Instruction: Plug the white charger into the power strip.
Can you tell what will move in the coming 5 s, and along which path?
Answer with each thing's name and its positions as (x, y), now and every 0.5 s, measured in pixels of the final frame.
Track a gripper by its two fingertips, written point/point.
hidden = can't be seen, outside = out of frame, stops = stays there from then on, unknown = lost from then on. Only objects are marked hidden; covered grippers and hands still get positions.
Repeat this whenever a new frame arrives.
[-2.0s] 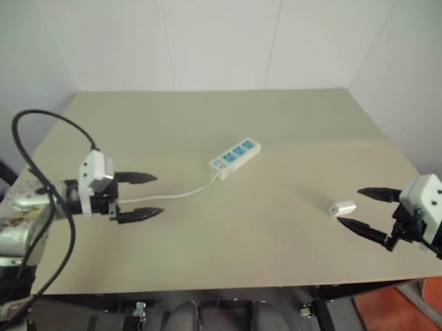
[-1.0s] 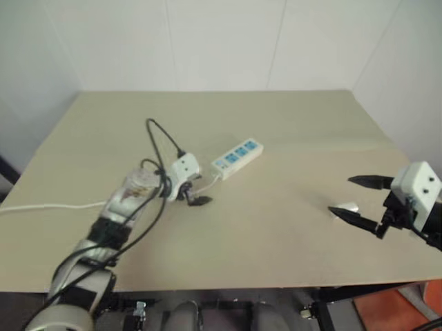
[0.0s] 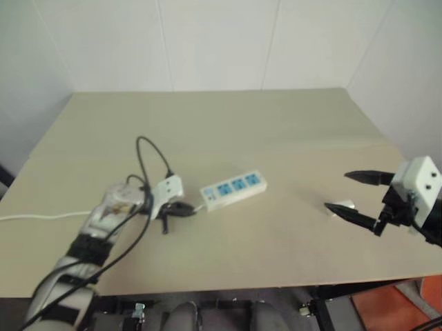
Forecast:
white power strip with blue sockets: (233, 190) (228, 201) (228, 201) (226, 200) (229, 201) (239, 213) (249, 224) stops
white charger: (341, 208) (347, 210) (346, 210) (346, 210) (349, 212) (347, 210) (344, 209) (343, 211) (334, 209) (292, 185) (238, 181)
left gripper: (194, 208)/(196, 213) (191, 206)/(193, 228) (215, 191)/(224, 217) (207, 191)/(215, 214) (207, 194)/(216, 215) (216, 202)/(223, 225) (225, 209)/(229, 235) (225, 211)/(231, 238) stops
right gripper: (344, 174)/(324, 203) (343, 175)/(323, 204) (340, 172)/(320, 201) (338, 176)/(318, 204) (340, 174)/(320, 202) (336, 183)/(329, 212) (332, 193)/(338, 222) (330, 201)/(339, 225) (323, 203)/(328, 221) (285, 178)/(281, 191) (231, 169)/(226, 178)

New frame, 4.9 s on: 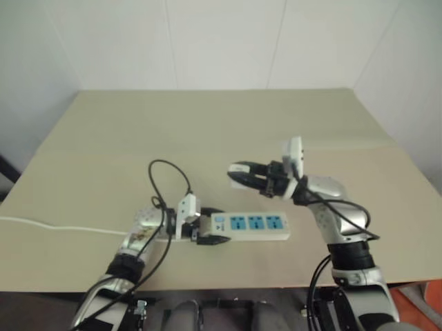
white charger: (239, 176) (235, 200) (235, 206) (234, 208) (234, 210) (237, 213) stops
left gripper: (225, 212)/(231, 239) (225, 212)/(230, 239) (224, 212)/(230, 239) (224, 212)/(230, 239) (224, 212)/(230, 239) (223, 212)/(230, 239) (222, 213)/(228, 239) (221, 214)/(227, 240) (222, 214)/(228, 241) (215, 210)/(218, 238) (171, 199)/(173, 230)
right gripper: (232, 164)/(227, 173) (227, 190)/(224, 200) (227, 197)/(223, 207) (227, 199)/(223, 210) (227, 202)/(224, 213) (229, 204)/(226, 216) (229, 205)/(226, 217) (228, 205)/(225, 217) (228, 205)/(227, 233) (229, 205)/(229, 233) (314, 211)/(309, 241)

